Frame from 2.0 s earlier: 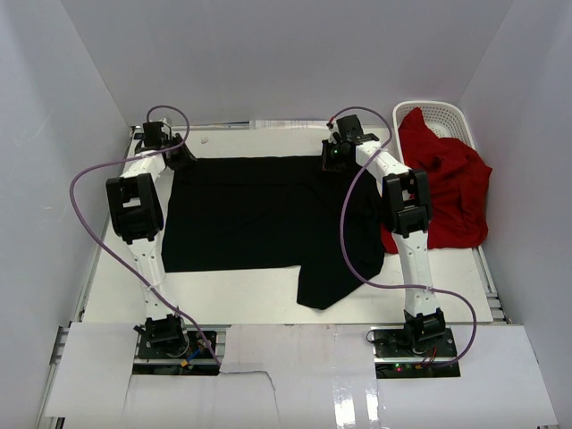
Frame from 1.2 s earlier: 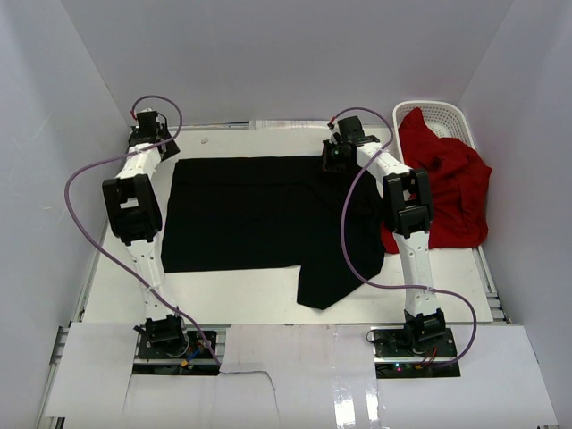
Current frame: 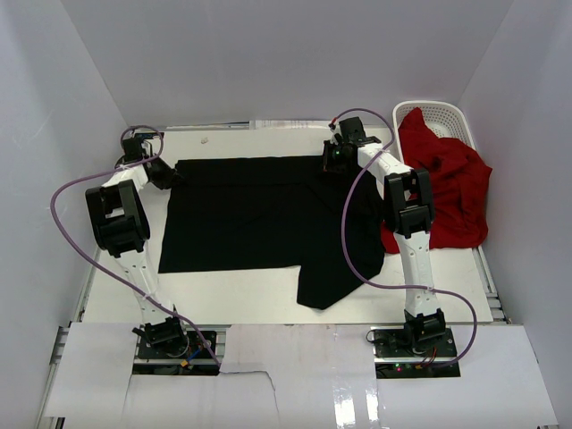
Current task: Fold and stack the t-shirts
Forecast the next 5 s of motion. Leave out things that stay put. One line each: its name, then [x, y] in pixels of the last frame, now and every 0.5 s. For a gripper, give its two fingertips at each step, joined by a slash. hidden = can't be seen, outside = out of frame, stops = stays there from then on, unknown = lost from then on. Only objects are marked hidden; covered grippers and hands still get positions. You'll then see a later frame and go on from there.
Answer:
robot's left gripper: [180, 180]/[182, 178] [170, 185]/[173, 182] [159, 180]/[166, 174] [259, 155]/[265, 152] [302, 169]/[307, 166] [312, 174]/[316, 171] [310, 179]/[314, 176] stops
robot's right gripper: [317, 174]/[317, 174] [317, 174]/[317, 174] [318, 174]/[318, 174] [323, 168]/[326, 168] [330, 215]/[349, 220] [327, 205]/[345, 212] [324, 200]/[341, 207] [325, 200]/[336, 205] [325, 196]/[334, 198] [327, 192]/[337, 194] [331, 185]/[331, 185]

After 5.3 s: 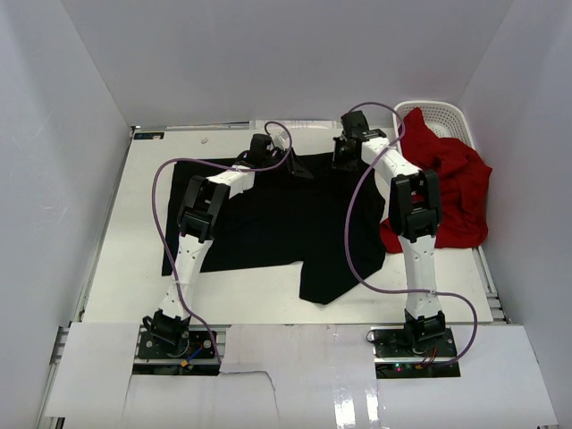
robot's right gripper: [334, 172]/[334, 172] [340, 159]/[349, 162] [333, 175]/[343, 177] [332, 194]/[341, 196] [329, 188]/[338, 190] [332, 184]/[341, 186] [334, 181]/[343, 183] [334, 180]/[341, 181] [335, 180]/[335, 180] [327, 188]/[327, 188] [318, 205]/[318, 206]

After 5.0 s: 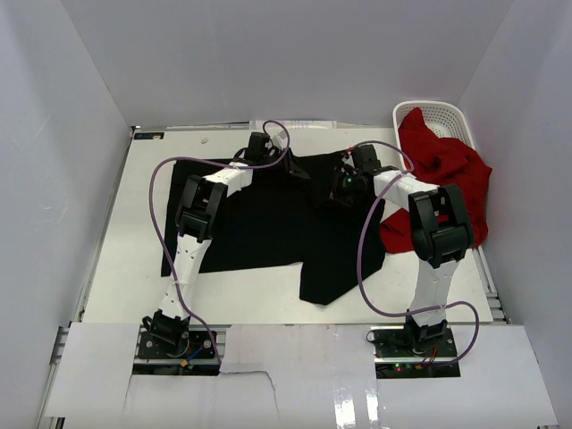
robot's right gripper: [318, 204]/[318, 204] [309, 207]/[324, 215] [327, 198]/[345, 200] [340, 215]/[355, 217] [326, 216]/[339, 219] [309, 216]/[321, 219] [301, 212]/[314, 215] [308, 209]/[311, 210] [305, 210]/[305, 210] [286, 211]/[299, 221] [302, 199]/[319, 205]

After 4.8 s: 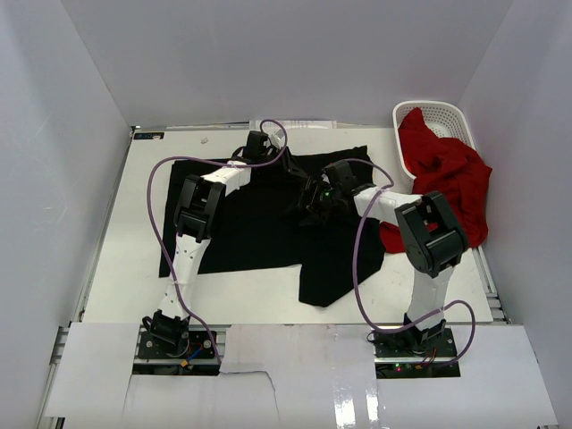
black t-shirt: [278, 219] [278, 219] [278, 219] [279, 220] [281, 221] [281, 221] [281, 221] [281, 221] [278, 213] [277, 207] [276, 206]
robot's left gripper: [302, 179]/[306, 176] [301, 179]/[306, 176] [301, 179]/[306, 176] [300, 179]/[305, 176] [301, 168]/[305, 164] [238, 147]/[242, 142] [207, 165]/[213, 161] [202, 176]/[208, 172] [201, 167]/[207, 163] [198, 157]/[203, 152] [171, 115]/[176, 109]
robot's right gripper: [286, 211]/[300, 222] [325, 201]/[341, 202] [357, 213]/[357, 213] [362, 215]/[362, 215] [360, 212]/[366, 213] [347, 153]/[353, 154] [352, 161]/[360, 162] [355, 165]/[363, 166] [354, 160]/[362, 161] [352, 145]/[365, 149] [367, 114]/[384, 116]

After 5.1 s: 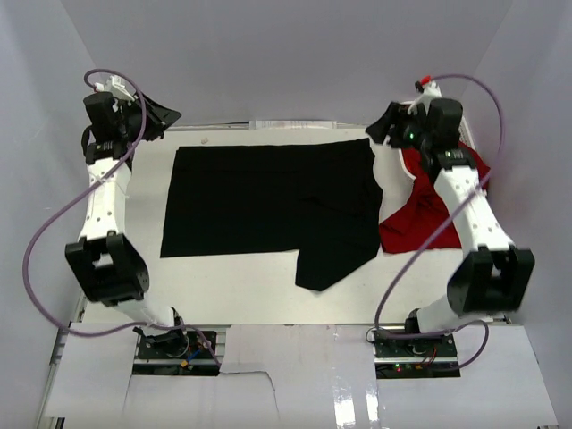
robot's left gripper: [175, 119]/[181, 114] [284, 218]/[290, 216] [328, 246]/[334, 246] [332, 246]/[338, 246] [322, 245]/[328, 244] stops
robot's right gripper: [367, 129]/[384, 131] [357, 234]/[374, 237] [358, 260]/[375, 267] [365, 252]/[384, 260] [356, 238]/[372, 243] [352, 254]/[367, 258] [355, 262]/[355, 262] [348, 226]/[348, 227] [355, 209]/[364, 215] [359, 250]/[371, 254] [352, 261]/[363, 265]

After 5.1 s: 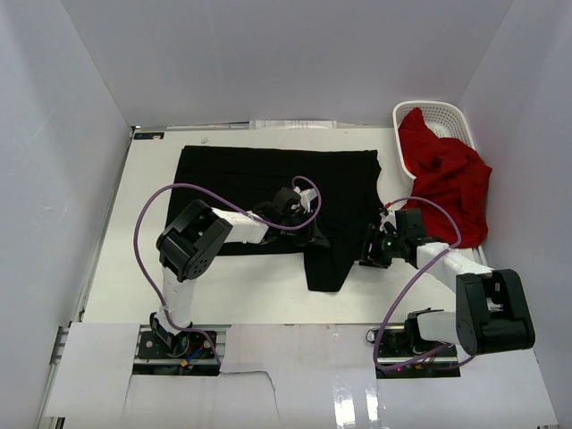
robot's left gripper: [324, 246]/[330, 246] [321, 247]/[326, 246] [286, 222]/[291, 221] [286, 238]/[290, 237] stops
robot's right gripper: [348, 258]/[359, 262] [345, 263]/[345, 263] [346, 262]/[346, 262] [336, 241]/[336, 241] [300, 208]/[307, 211] [300, 201]/[308, 202] [292, 190]/[298, 194] [295, 170]/[299, 175] [318, 166]/[323, 168] [329, 225]/[337, 227] [321, 210]/[334, 210]

